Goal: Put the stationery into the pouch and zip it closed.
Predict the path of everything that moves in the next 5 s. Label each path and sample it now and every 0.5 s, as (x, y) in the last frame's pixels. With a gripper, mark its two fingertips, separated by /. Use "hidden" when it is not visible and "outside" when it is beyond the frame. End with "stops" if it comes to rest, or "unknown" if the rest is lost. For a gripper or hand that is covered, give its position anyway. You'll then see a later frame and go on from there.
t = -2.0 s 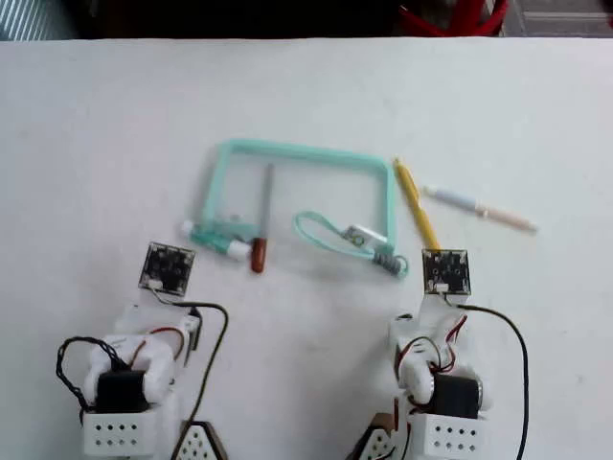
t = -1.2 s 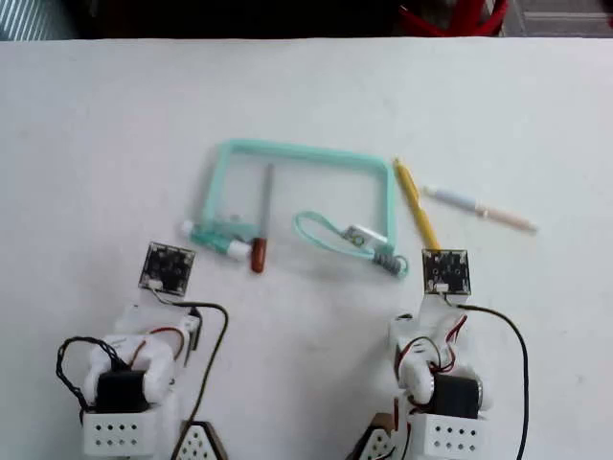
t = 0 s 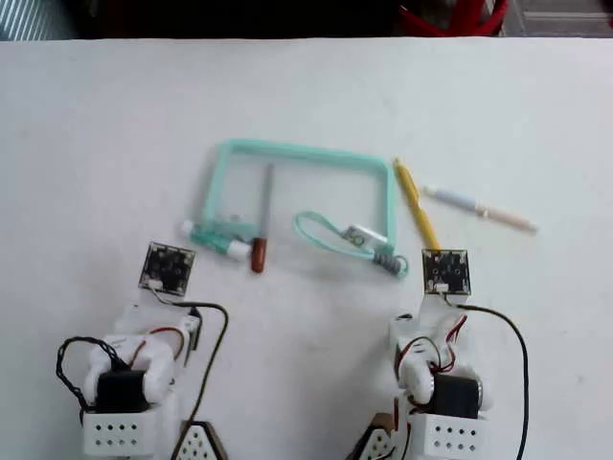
left gripper: (172, 290)/(180, 292) (172, 290)/(180, 292) (172, 290)/(180, 292) (172, 290)/(180, 292) (172, 290)/(180, 292) (172, 290)/(180, 292) (172, 290)/(180, 292) (172, 290)/(180, 292) (169, 280)/(186, 283) (164, 263)/(195, 269) (159, 246)/(204, 254)
right gripper: (427, 286)/(435, 286) (427, 286)/(435, 286) (427, 286)/(435, 286) (427, 286)/(435, 286) (427, 286)/(435, 286) (427, 286)/(435, 286) (427, 286)/(435, 286) (419, 286)/(427, 285) stops

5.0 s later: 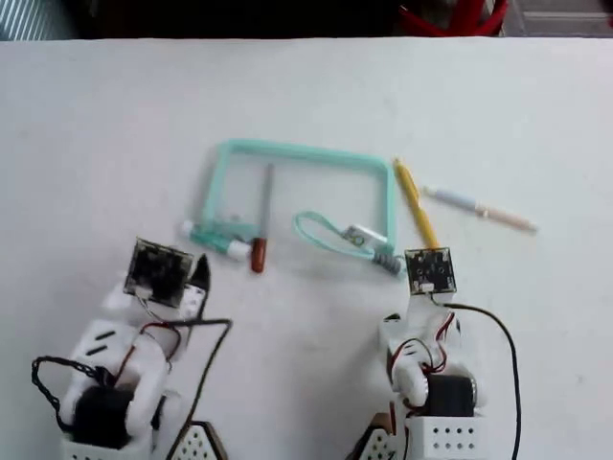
left gripper: (159, 246)/(204, 254) (197, 241)/(235, 261) (234, 236)/(267, 267) (237, 222)/(266, 250) (188, 195)/(217, 198) (183, 185)/(209, 185) stops
right gripper: (415, 286)/(422, 285) (415, 286)/(422, 285) (415, 286)/(422, 285) (399, 280)/(408, 278) (359, 267)/(371, 263) (325, 260)/(345, 246) (301, 256)/(327, 235) (290, 255)/(317, 232) (285, 251)/(312, 229) (284, 245)/(310, 227) (305, 240)/(329, 224)

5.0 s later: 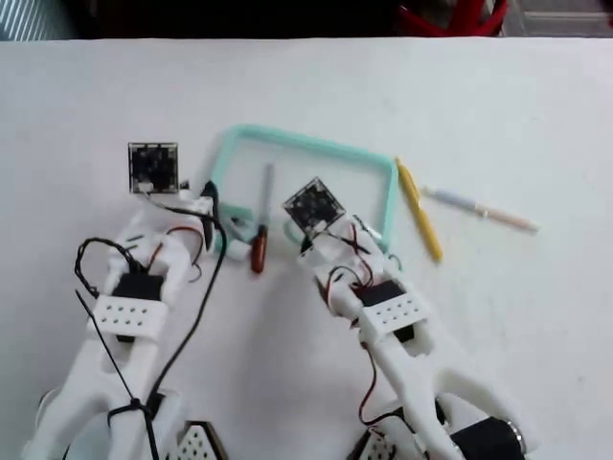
clear pouch with teal zipper: (303, 196) (303, 195) (303, 189) (303, 188) (290, 180) (301, 176) (310, 165) (320, 180) (330, 210) (328, 231) (328, 242)
left gripper: (186, 182)/(211, 182) (186, 182)/(211, 182) (186, 182)/(211, 182) (186, 182)/(211, 182) (189, 186)/(244, 197) (197, 191)/(266, 215) (217, 183)/(283, 234) (233, 178)/(285, 242) (246, 180)/(278, 240) (261, 187)/(282, 225) (275, 203)/(292, 248)
right gripper: (305, 240)/(329, 224) (295, 226)/(318, 211) (298, 218)/(308, 211) (321, 209)/(329, 204) (359, 182)/(369, 173) (403, 102)/(414, 94) (410, 33)/(421, 28) (392, 34)/(404, 30) (371, 78)/(383, 72) (379, 135)/(390, 129) (391, 156)/(401, 150)

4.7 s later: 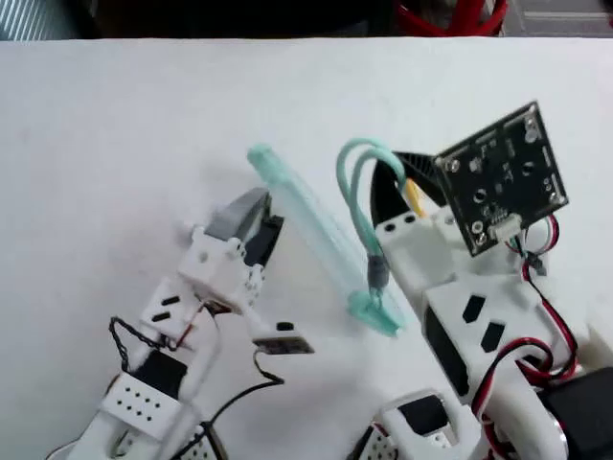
clear pouch with teal zipper: (328, 240) (329, 244) (330, 249) (333, 249) (335, 247) (321, 247) (320, 239) (351, 225) (343, 218) (319, 221) (311, 225)
left gripper: (267, 190)/(284, 218) (280, 213)/(297, 267) (294, 235)/(311, 316) (317, 251)/(330, 330) (347, 254)/(349, 315) (348, 240)/(352, 290) (344, 226)/(351, 268) (355, 215)/(363, 258) (320, 217)/(338, 252) (283, 228)/(313, 250) (270, 239)/(307, 250)
right gripper: (382, 157)/(393, 151) (396, 156)/(407, 149) (410, 154)/(421, 147) (420, 148)/(432, 141) (419, 142)/(431, 136) (397, 133)/(409, 126) (397, 127)/(409, 120) (456, 109)/(468, 104) (534, 84)/(546, 84) (544, 68)/(555, 68) (515, 56)/(526, 53)

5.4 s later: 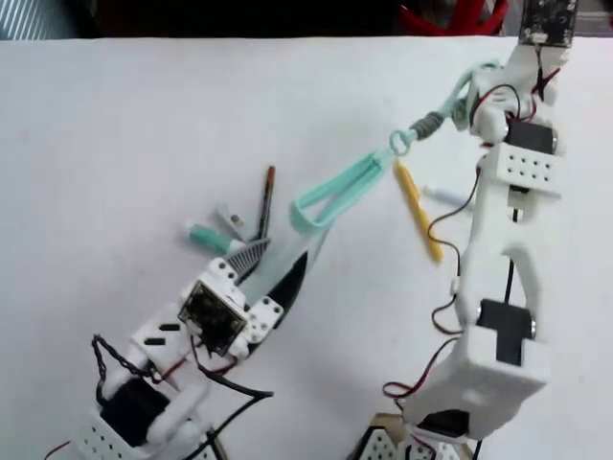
clear pouch with teal zipper: (311, 223) (308, 227) (299, 224) (274, 201) (266, 197) stops
yellow pen: (419, 210) (419, 210) (419, 210) hidden (417, 210) (417, 210) (417, 209) (417, 207) (443, 164) (424, 161) (367, 128)
dark pen with red cap: (263, 219) (263, 219) (263, 219) (271, 218) (276, 217) stops
left gripper: (270, 239)/(307, 250) (273, 238)/(308, 250) (271, 230)/(306, 241) (244, 213)/(279, 219) (236, 208)/(270, 214) stops
right gripper: (494, 73)/(504, 73) (469, 108)/(478, 108) (460, 92)/(471, 90) (391, 181)/(427, 163) (388, 187)/(428, 163) (397, 174)/(428, 157) (392, 173)/(415, 162) (394, 169)/(407, 163) (431, 122)/(444, 119) (407, 121)/(424, 115) (350, 82)/(378, 74)

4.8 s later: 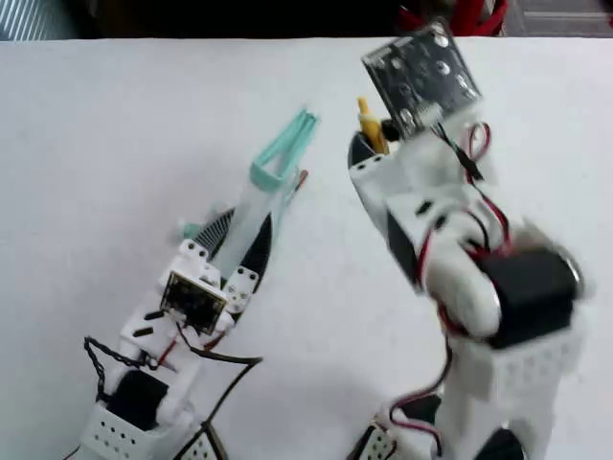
clear pouch with teal zipper: (266, 197) (266, 197) (266, 198) (266, 198) (269, 205) (266, 213) (270, 219) (270, 213) (290, 213) (298, 213) (293, 214)
yellow pen: (385, 163) (339, 77) (313, 81) (278, 140) (268, 181) (257, 206) hidden hidden hidden (321, 219) (316, 223)
left gripper: (236, 208)/(270, 214) (236, 208)/(270, 214) (236, 208)/(270, 214) (236, 208)/(270, 214) (239, 208)/(276, 224) (230, 223)/(274, 243) (231, 226)/(277, 243) (231, 221)/(268, 230) (248, 226)/(291, 226) (256, 229)/(301, 222) (251, 228)/(295, 221)
right gripper: (359, 132)/(382, 122) (337, 8)/(371, 3) (316, 19)/(343, 16) (280, 87)/(303, 84) (267, 140)/(288, 134) (244, 171)/(266, 161) (259, 174)/(308, 141) (328, 150)/(390, 115) (407, 184)/(440, 151) (457, 208)/(469, 178) (460, 212)/(466, 190)

